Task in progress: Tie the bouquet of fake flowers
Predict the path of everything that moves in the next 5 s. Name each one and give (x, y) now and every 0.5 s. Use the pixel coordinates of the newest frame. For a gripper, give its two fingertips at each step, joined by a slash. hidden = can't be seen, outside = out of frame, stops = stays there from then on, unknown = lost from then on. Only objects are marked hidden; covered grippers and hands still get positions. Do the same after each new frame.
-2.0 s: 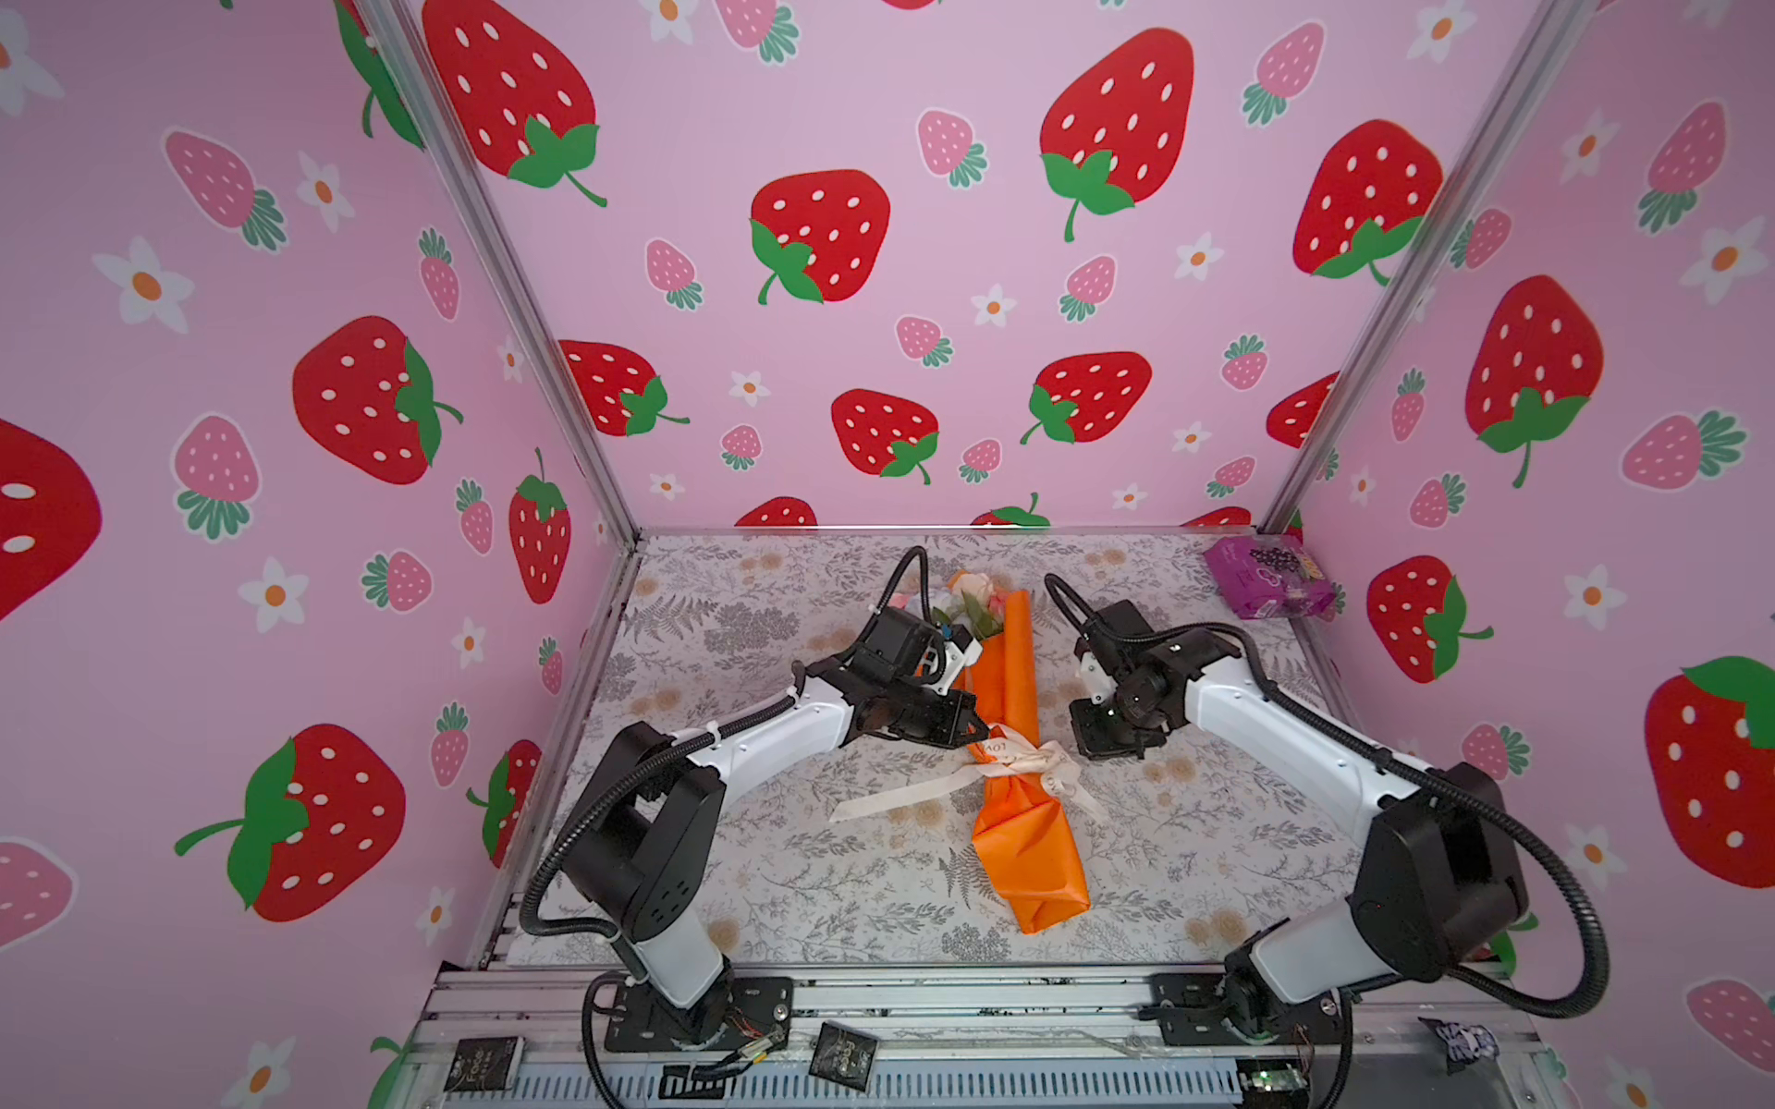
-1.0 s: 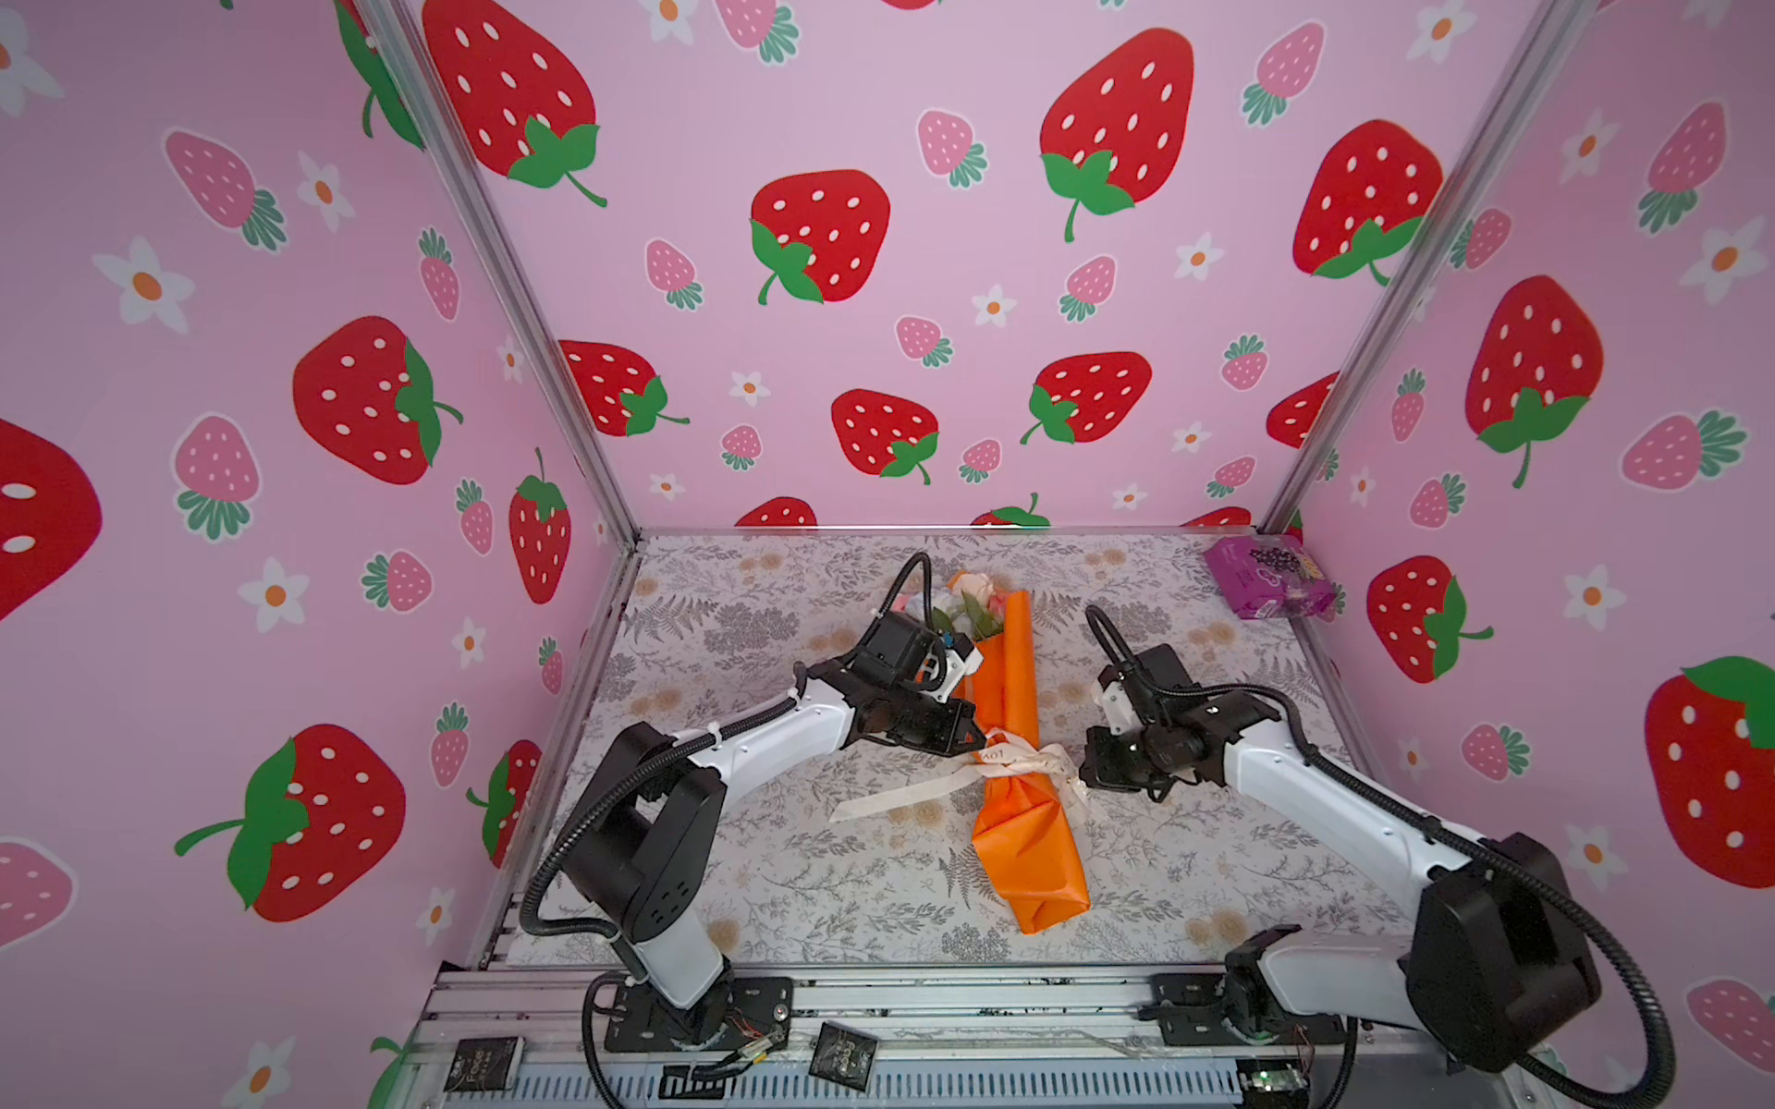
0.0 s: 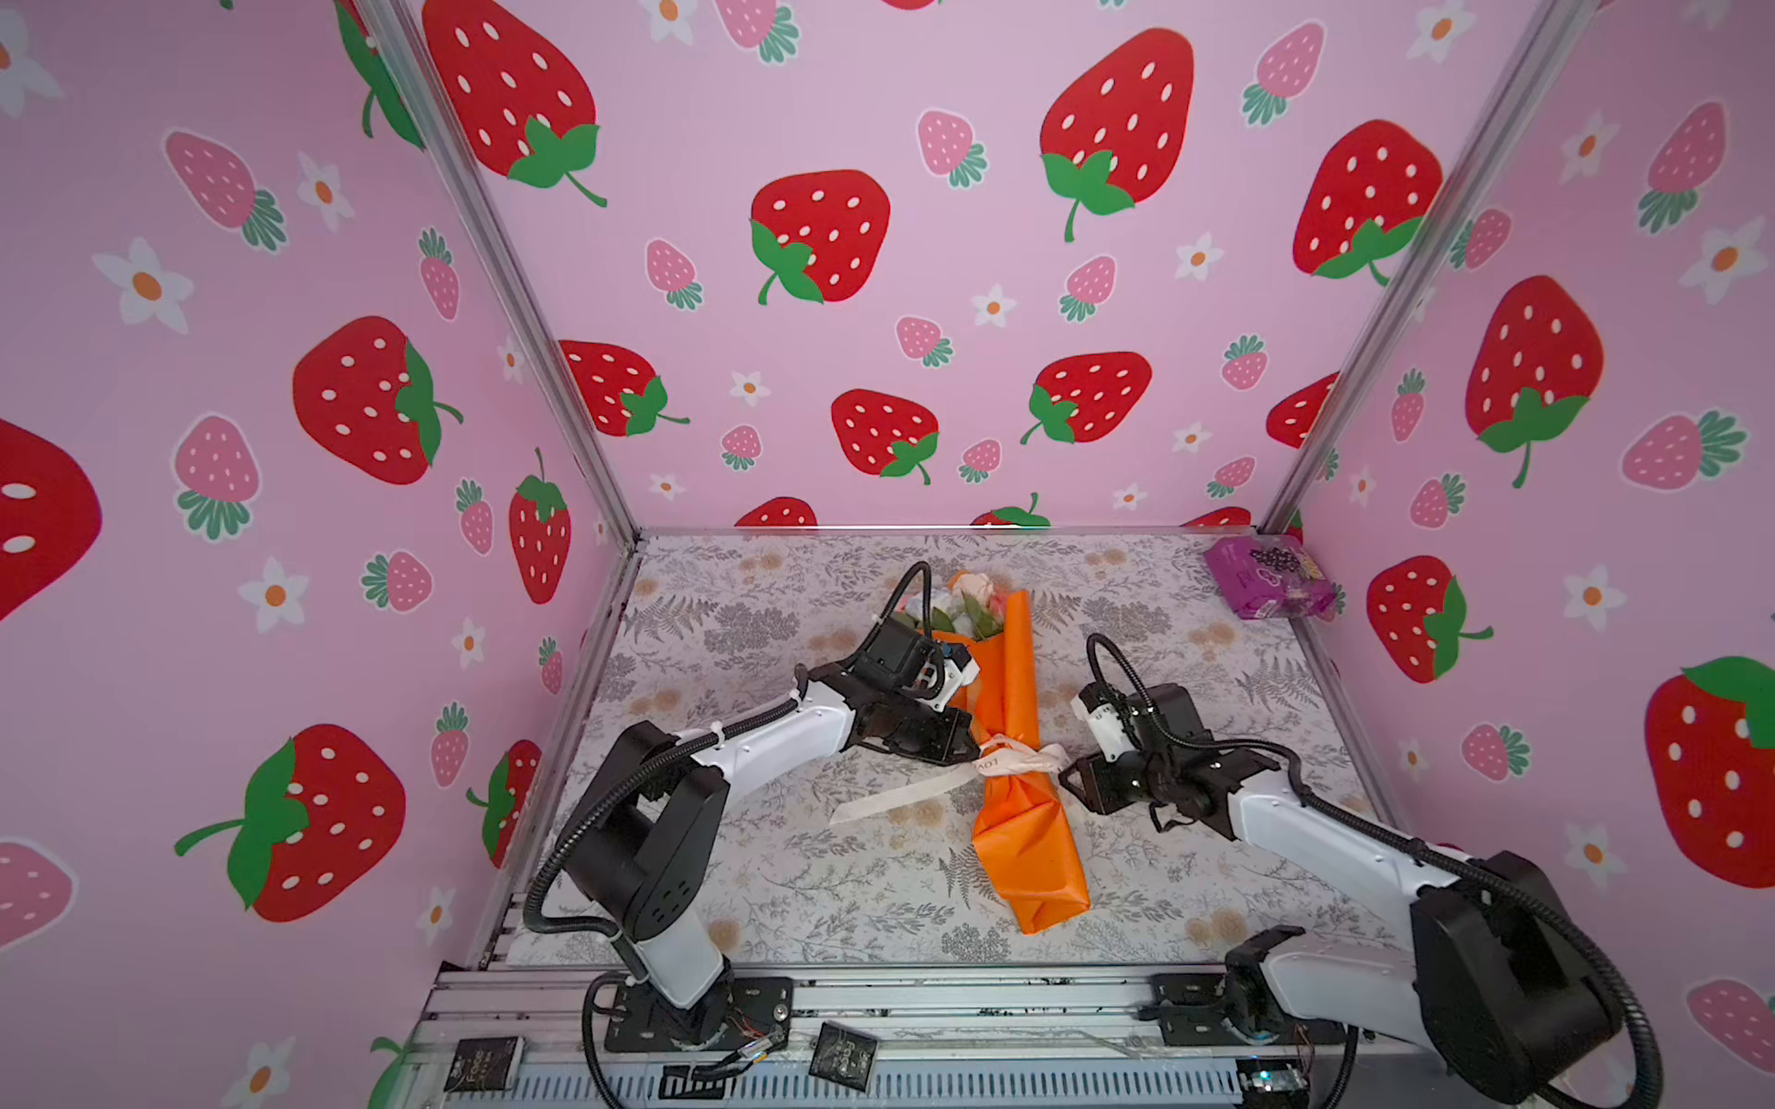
robot's left gripper: (978, 756)/(978, 756) (976, 752)/(976, 752) (971, 756)/(971, 756) (952, 768)/(952, 768) (928, 781)/(928, 781) (919, 775)/(919, 775) (907, 765)/(920, 772) (986, 767)/(1002, 785) (1001, 763)/(1018, 783) (999, 768)/(1004, 774) (1005, 783)/(1005, 783)
robot's right gripper: (1060, 782)/(1080, 775) (1060, 803)/(1065, 802) (1084, 780)/(1085, 780) (1100, 775)/(1100, 775) (1091, 764)/(1091, 765) (1087, 752)/(1087, 752) stops

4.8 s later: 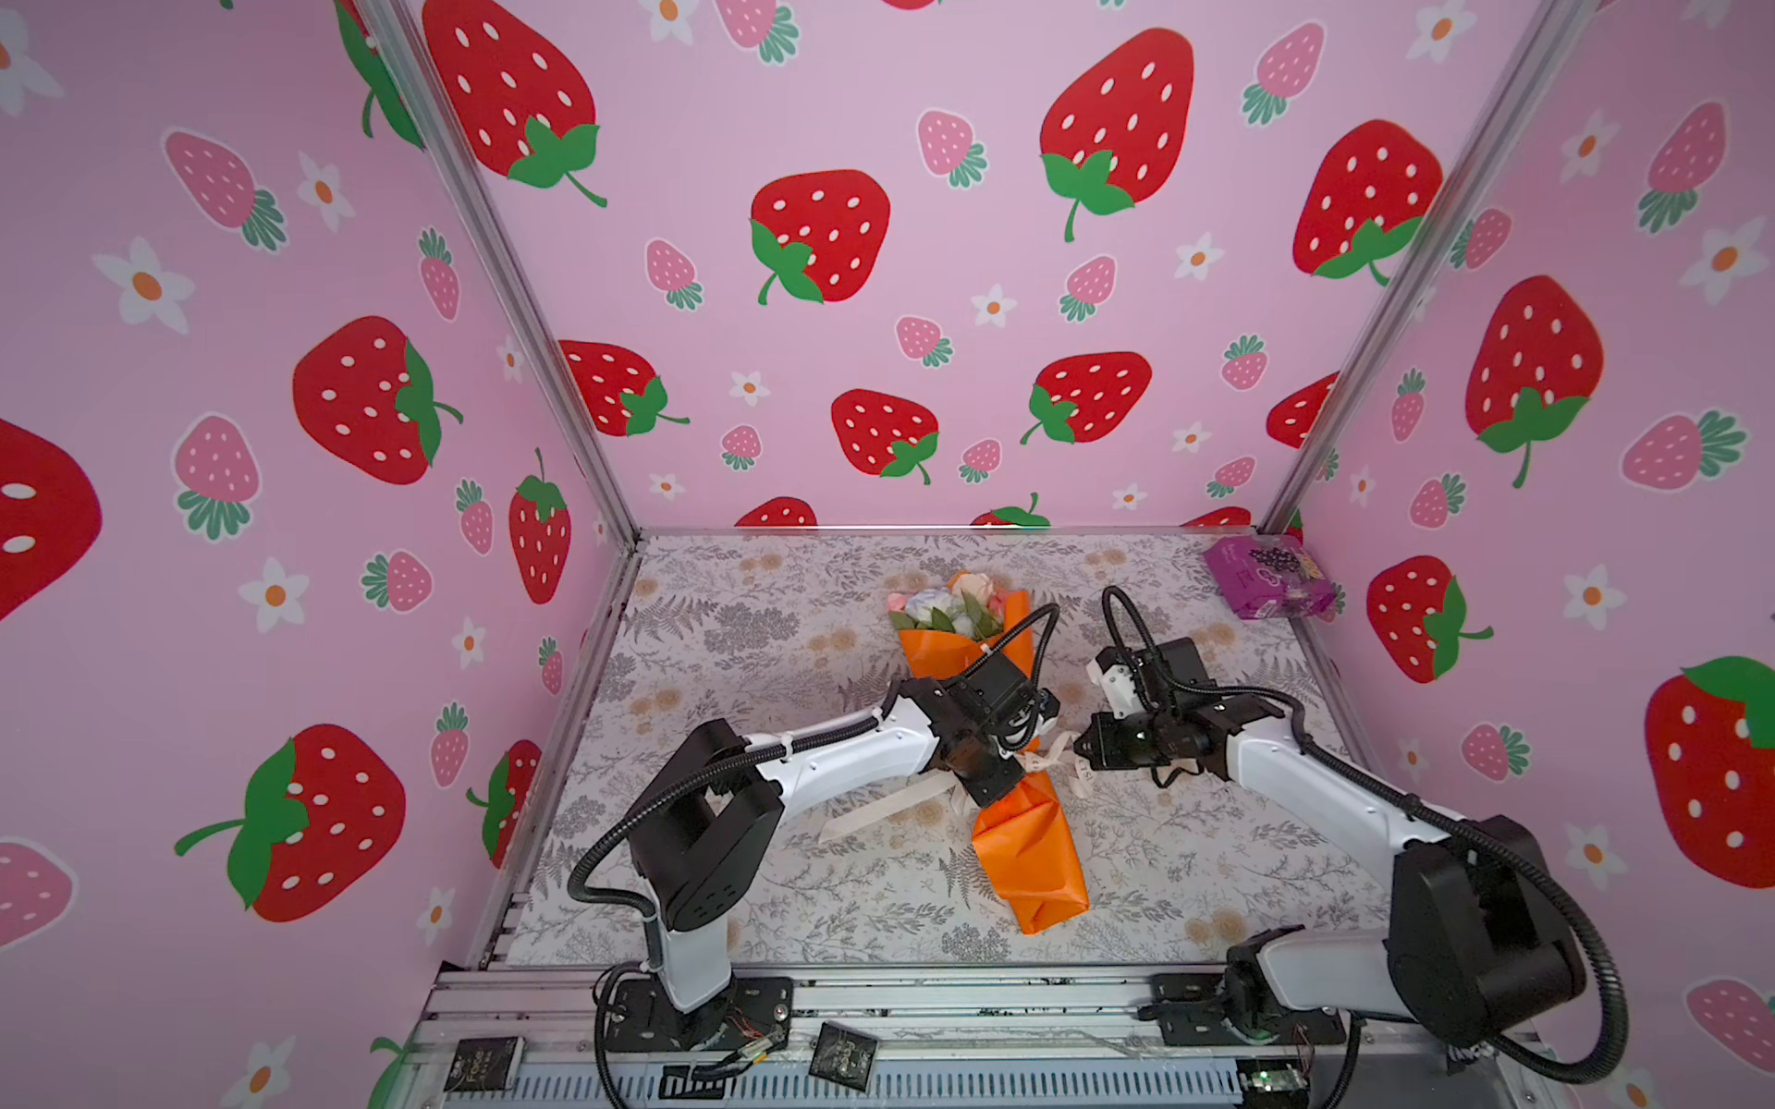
robot's left gripper: (1002, 777)/(1003, 780) (1001, 785)/(1001, 785) (986, 784)/(986, 784) (968, 794)/(968, 794) (948, 800)/(948, 800) (928, 804)/(928, 804) (909, 800)/(909, 800) (897, 777)/(897, 777) (892, 768)/(892, 768) (880, 771)/(897, 784) (847, 751)/(889, 757)
robot's right gripper: (1077, 751)/(1077, 751) (1080, 750)/(1080, 750) (1085, 746)/(1085, 746) (1086, 737)/(1086, 737) (1084, 728)/(1084, 728) (1089, 710)/(1089, 710) (1095, 710)/(1095, 710) (1102, 738)/(1103, 738) (1104, 733)/(1104, 733) (1088, 731)/(1089, 731) (1100, 698)/(1124, 697)

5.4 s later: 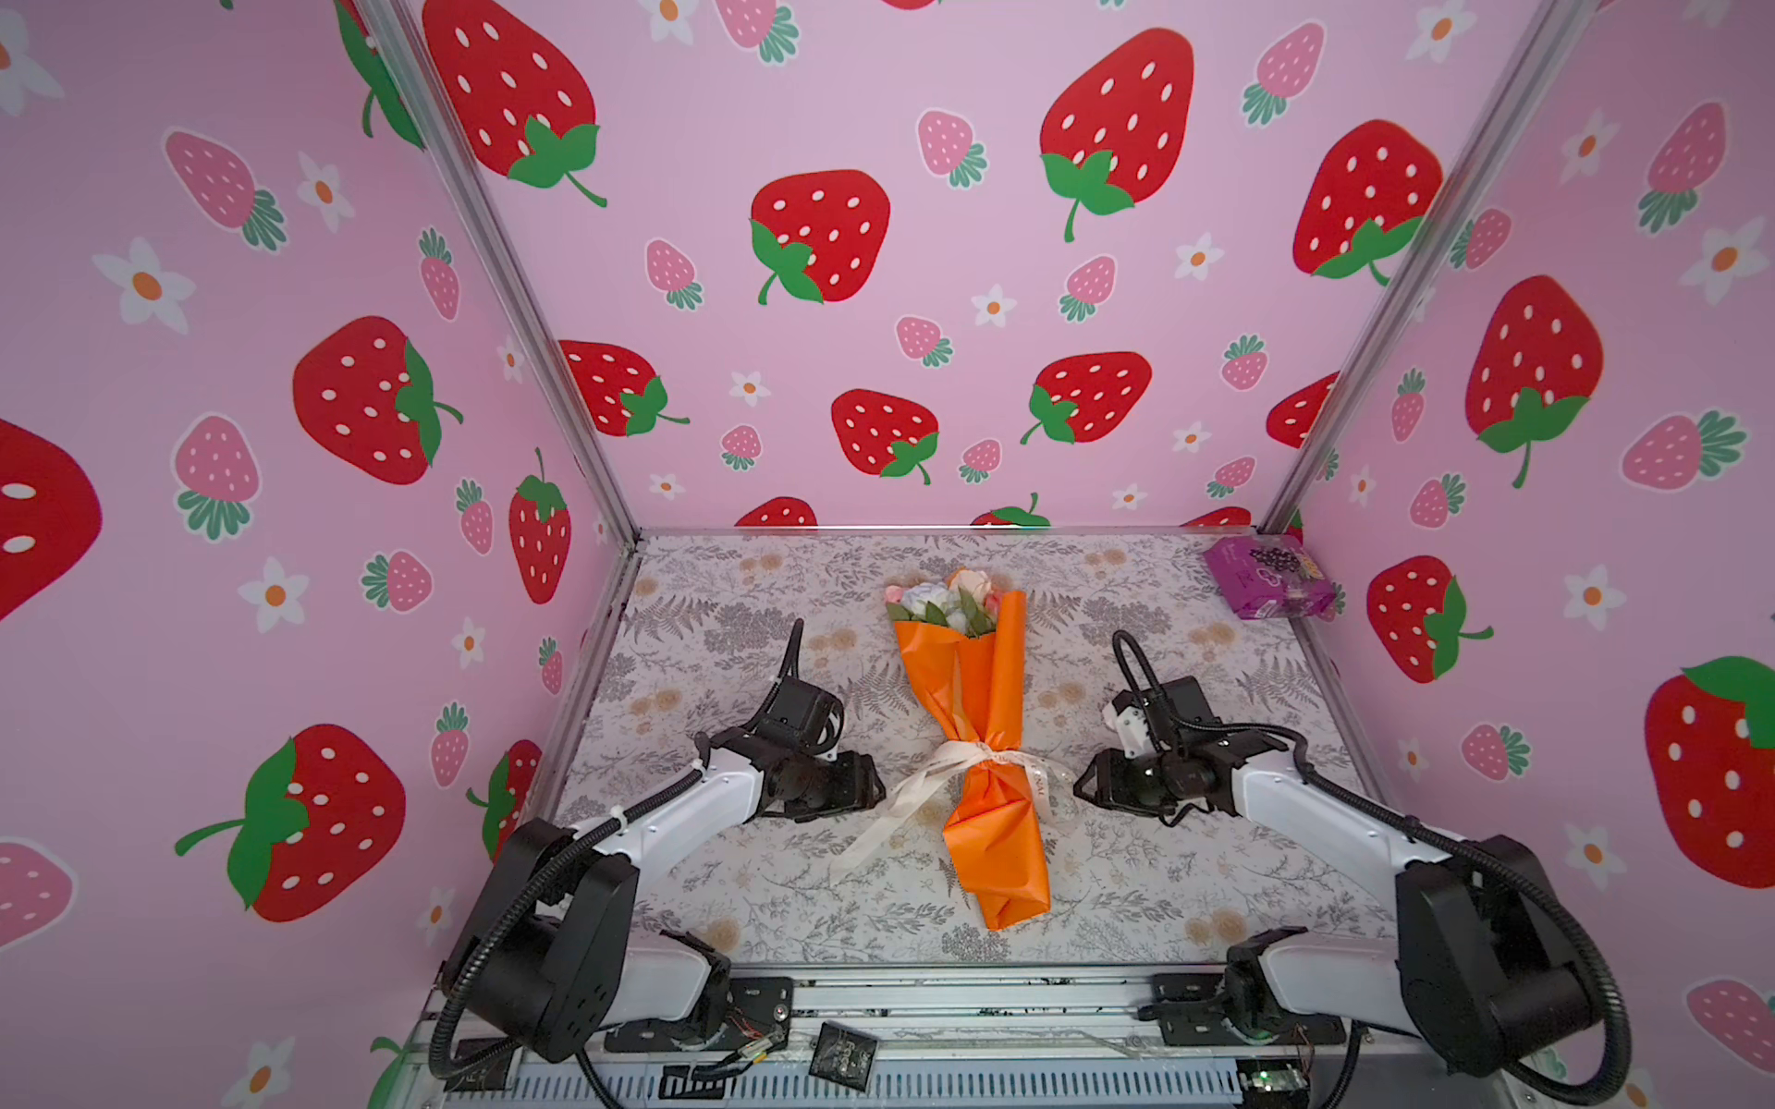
robot's left gripper: (844, 799)/(883, 792) (856, 794)/(894, 788) (884, 805)/(918, 810) (901, 783)/(914, 787) (892, 756)/(892, 756) (875, 759)/(875, 759) (838, 751)/(866, 762) (856, 739)/(896, 742) (916, 740)/(963, 736) (918, 721)/(942, 712) (947, 697)/(950, 695)
robot's right gripper: (1074, 793)/(1095, 799) (1068, 803)/(1093, 806) (1069, 801)/(1093, 804) (1074, 801)/(1089, 802) (1098, 795)/(1098, 795) (1100, 782)/(1101, 782) (1120, 746)/(1141, 746) (1060, 733)/(1077, 734) (1008, 737)/(1026, 741) (996, 741)/(1014, 746) (996, 733)/(1008, 738)

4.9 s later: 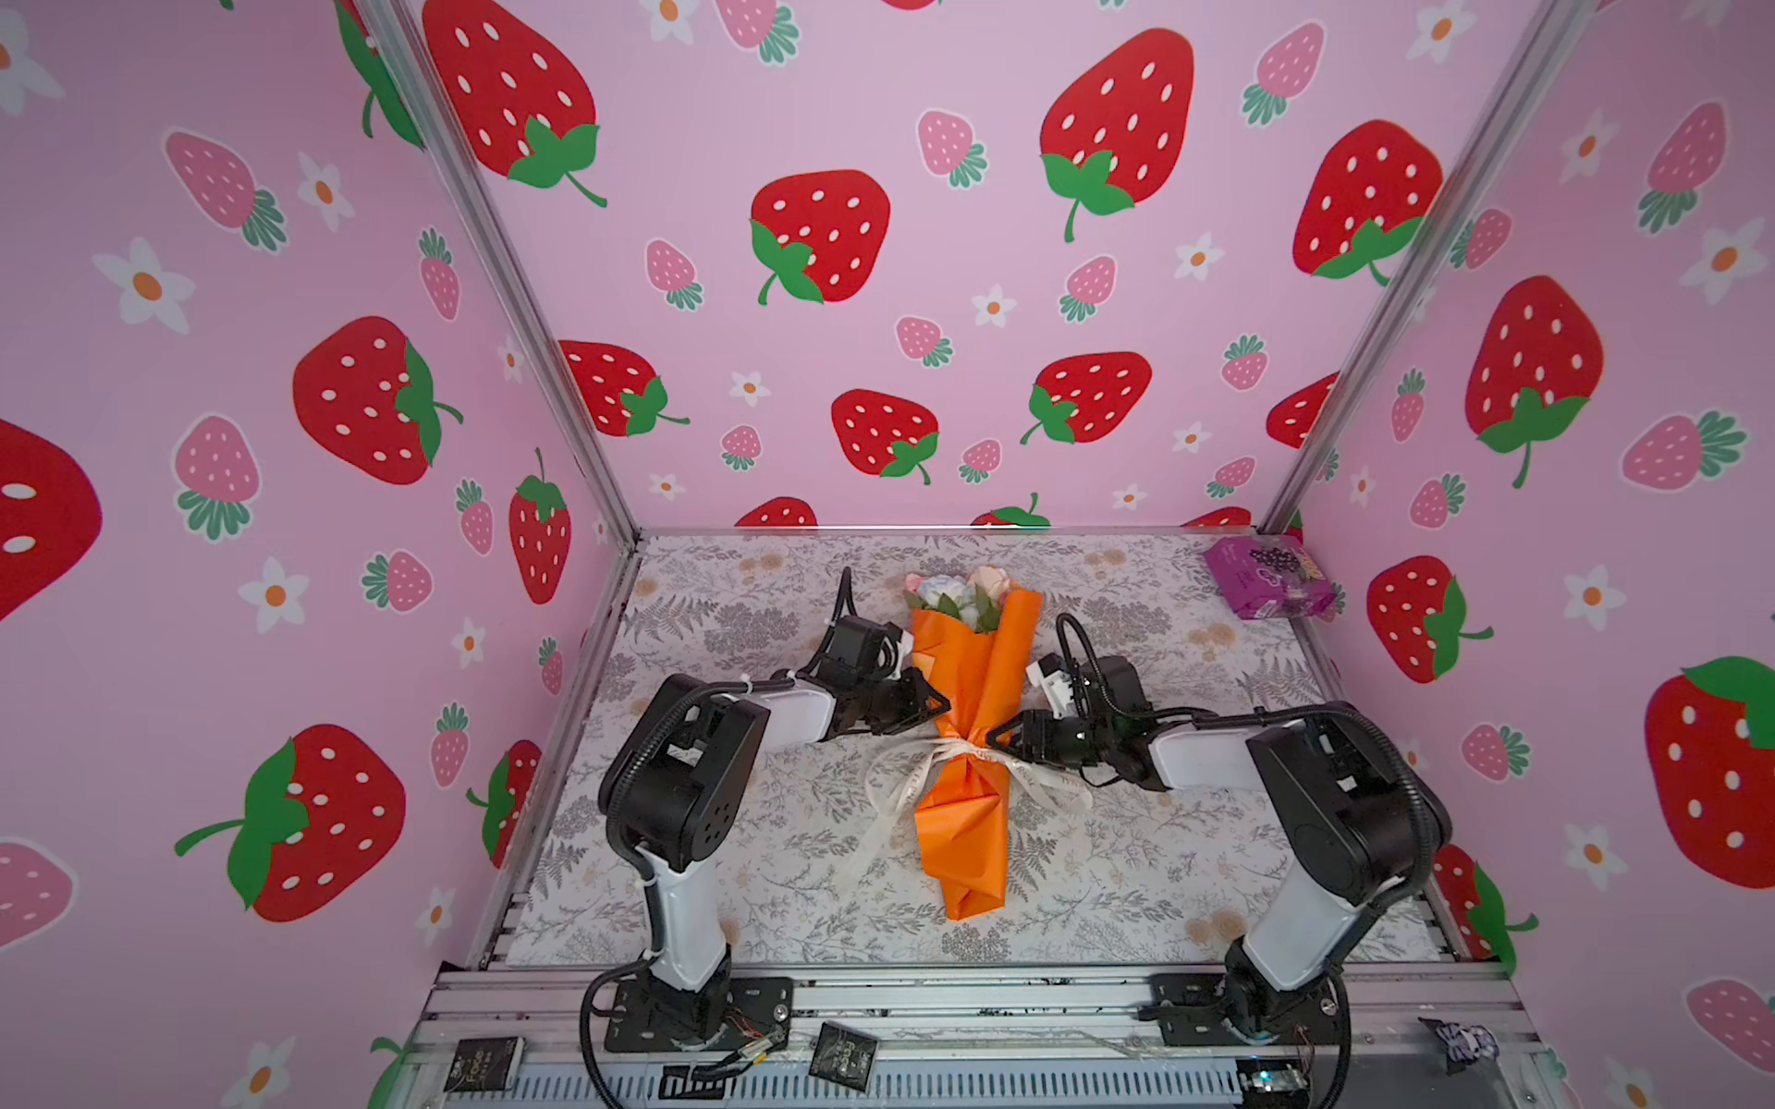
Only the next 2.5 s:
robot's left gripper: (941, 707)/(947, 705) (938, 688)/(953, 679) (874, 675)/(923, 660) (688, 696)/(757, 677) (684, 709)/(751, 698) (706, 696)/(768, 690)
robot's right gripper: (991, 740)/(1007, 746) (1014, 706)/(1025, 712) (1091, 642)/(1122, 645) (1198, 704)/(1261, 715) (1158, 696)/(1223, 696) (1174, 673)/(1242, 681)

